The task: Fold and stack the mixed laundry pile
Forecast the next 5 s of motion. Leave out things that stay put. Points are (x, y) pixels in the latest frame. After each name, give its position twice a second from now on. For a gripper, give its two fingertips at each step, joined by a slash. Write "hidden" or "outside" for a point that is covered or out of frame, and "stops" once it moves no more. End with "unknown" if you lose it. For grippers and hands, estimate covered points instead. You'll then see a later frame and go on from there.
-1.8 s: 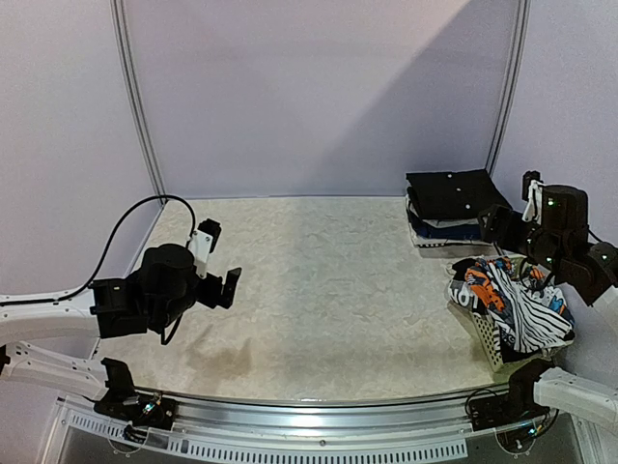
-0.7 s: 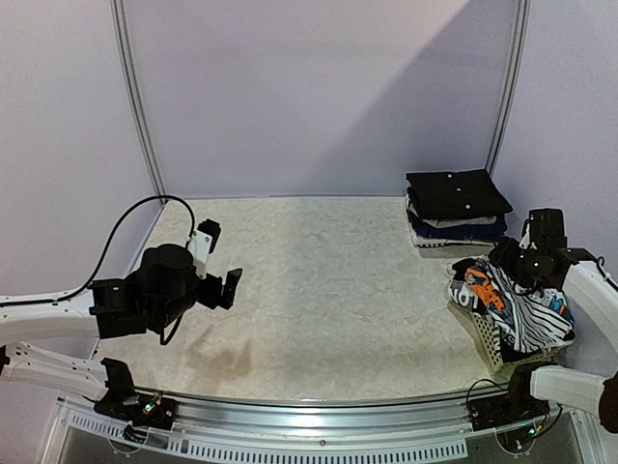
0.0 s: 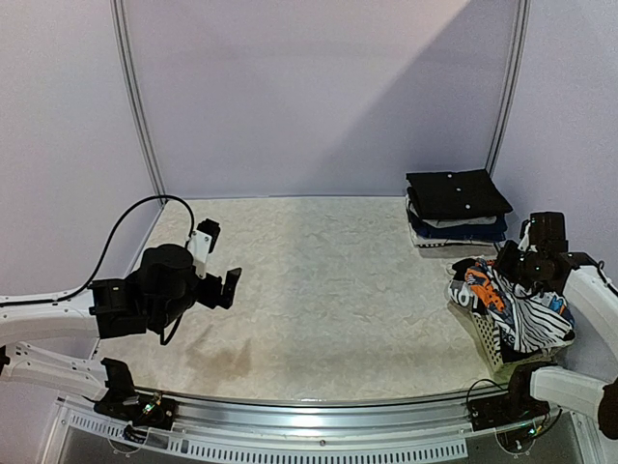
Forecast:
black and white striped tank top: (529, 314) (509, 266) (439, 192) (392, 195) (357, 205) (346, 220) (334, 249) (322, 274) stops
robot's left gripper: (201, 254)/(240, 272) (201, 254)/(240, 271) (203, 255)/(241, 273) (261, 259)/(289, 287) (309, 242)/(335, 279) (321, 255)/(321, 255) (288, 224)/(288, 224) (266, 244)/(288, 258) (243, 270)/(268, 284) (252, 300)/(269, 308) (255, 297)/(275, 308)
robot's right gripper: (497, 262)/(497, 263) (506, 209)/(506, 209) (448, 126)/(448, 127) (356, 127)/(357, 128) (342, 109)/(343, 109) (343, 115)/(343, 116) (368, 130)/(368, 130) (357, 213)/(386, 216) (335, 253)/(365, 245) (320, 294)/(348, 281) (330, 312)/(348, 303)

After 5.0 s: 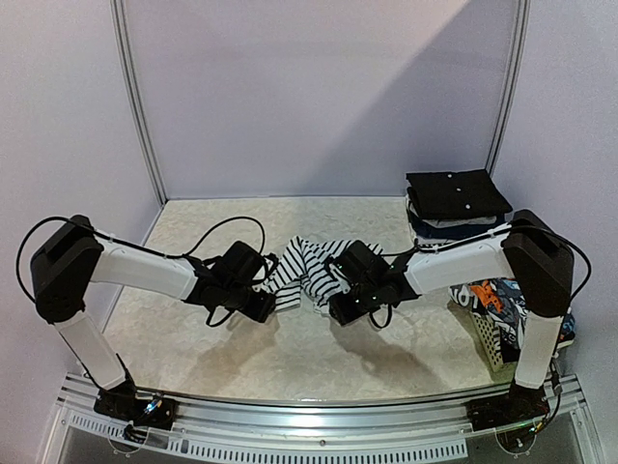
black and white striped tank top: (322, 274) (323, 272) (294, 276) (306, 305) (310, 320) (310, 321) (310, 321) (310, 321) (311, 319) (311, 305) (310, 300)
robot's left gripper: (255, 298)/(275, 309) (259, 291)/(259, 291) (189, 212)/(189, 212) (207, 252)/(207, 252) (224, 259)/(224, 259) (227, 261)/(227, 261) (226, 264)/(226, 264) (226, 266)/(226, 266) (225, 263)/(225, 263) (216, 247)/(216, 247) (213, 252)/(213, 252)
robot's right gripper: (331, 313)/(348, 305) (348, 304)/(349, 303) (383, 232)/(384, 231) (383, 272)/(384, 271) (364, 257)/(389, 254) (379, 292)/(395, 290) (381, 296)/(392, 295) (382, 301)/(391, 300) (387, 300)/(388, 300) (397, 261)/(400, 261) (394, 265)/(395, 265)

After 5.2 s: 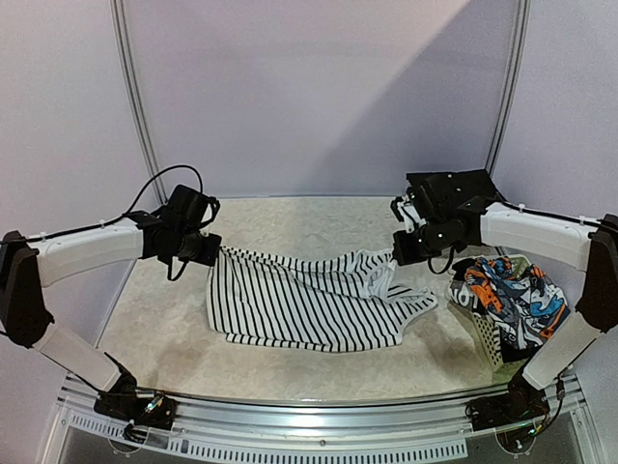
black and white striped tank top: (309, 301) (297, 258) (290, 223) (293, 270) (290, 279) (285, 288) (284, 294) (295, 285) (305, 279) stops
robot's left gripper: (211, 250)/(211, 250) (170, 205)/(170, 205) (111, 153)/(111, 153) (187, 177)/(187, 177) (183, 227)/(216, 230) (190, 264)/(216, 266) (205, 286)/(226, 286) (226, 287)/(244, 286) (229, 279)/(248, 279) (196, 302)/(218, 304) (186, 332)/(199, 333)
robot's right gripper: (395, 255)/(396, 254) (421, 192)/(422, 192) (465, 159)/(466, 158) (397, 174)/(400, 174) (375, 226)/(406, 221) (320, 253)/(343, 244) (307, 281)/(323, 278) (326, 268)/(339, 268) (340, 259)/(354, 259) (325, 269)/(342, 264) (352, 313)/(371, 302)

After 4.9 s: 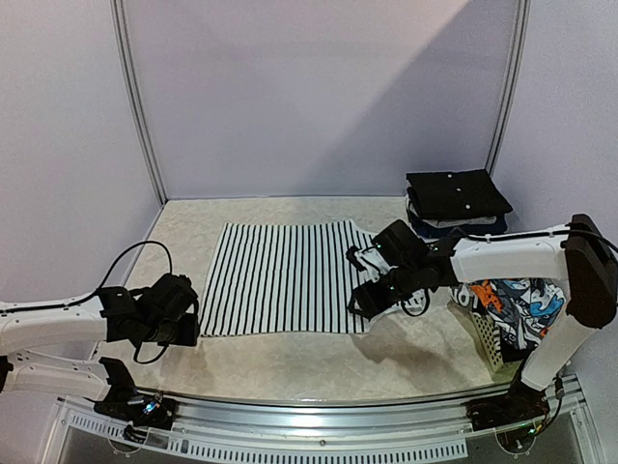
black and white striped tank top: (306, 278) (306, 278) (306, 278) (306, 278) (306, 278) (306, 278) (308, 277) (309, 272) (310, 268) stops
robot's left gripper: (186, 330)/(200, 331) (196, 335)/(205, 336) (205, 332)/(207, 333) (204, 329)/(204, 329) (203, 329)/(203, 329) (203, 329)/(203, 329) (204, 320)/(204, 320) (207, 305)/(207, 305) (204, 294)/(204, 294) (207, 287)/(207, 287) (210, 279)/(210, 279)
robot's right gripper: (349, 310)/(368, 299) (359, 321)/(379, 311) (359, 320)/(379, 309) (359, 339)/(378, 330) (360, 334)/(372, 329) (366, 330)/(367, 330) (367, 320)/(368, 320) (366, 295)/(367, 295) (368, 283)/(369, 283) (368, 277)/(368, 277) (366, 268)/(367, 268)

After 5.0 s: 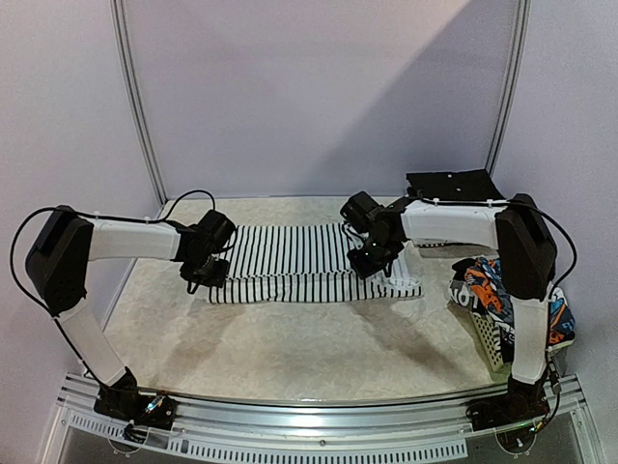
black and white striped tank top: (311, 264) (311, 263) (311, 263) (308, 263) (307, 263) (307, 263) (307, 263) (306, 279) (305, 285) stops
robot's left gripper: (210, 279)/(210, 279) (214, 258)/(214, 258) (211, 269)/(211, 269) (206, 273)/(206, 273) (169, 259)/(201, 267) (215, 272)/(229, 274) (221, 288)/(234, 290) (216, 309)/(229, 311) (199, 282)/(217, 284) (197, 252)/(215, 251) (204, 245)/(218, 243)
robot's right gripper: (366, 269)/(367, 268) (366, 273)/(367, 272) (364, 271)/(365, 271) (360, 270)/(361, 270) (346, 259)/(366, 249) (352, 270)/(358, 268) (354, 288)/(359, 286) (356, 304)/(361, 303) (354, 278)/(368, 274) (354, 236)/(371, 234) (345, 243)/(359, 241)

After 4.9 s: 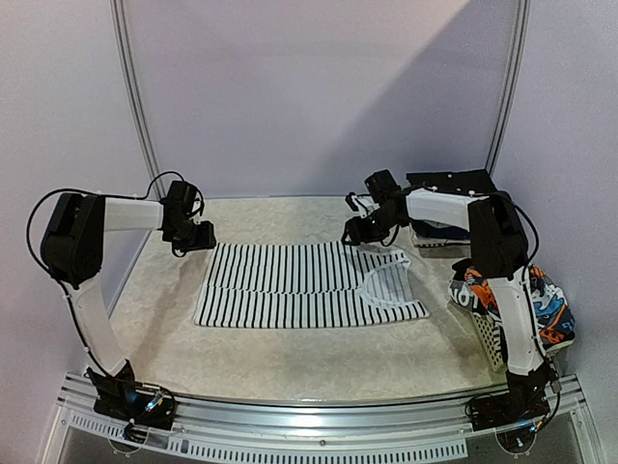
robot's left gripper: (200, 246)/(216, 244) (209, 246)/(221, 244) (212, 245)/(222, 244) (219, 243)/(220, 243) (221, 242)/(221, 242) (221, 242)/(221, 242) (221, 242)/(221, 242) (221, 242)/(221, 242) (220, 244)/(220, 244) (219, 237)/(219, 237) (216, 241)/(216, 241)
robot's right gripper: (344, 242)/(360, 239) (346, 244)/(354, 242) (347, 243)/(351, 243) (349, 243)/(350, 243) (346, 240)/(355, 239) (347, 234)/(354, 234) (346, 238)/(353, 238) (349, 239)/(351, 239) (351, 239)/(352, 239) (354, 237)/(355, 237) (355, 248)/(356, 248)

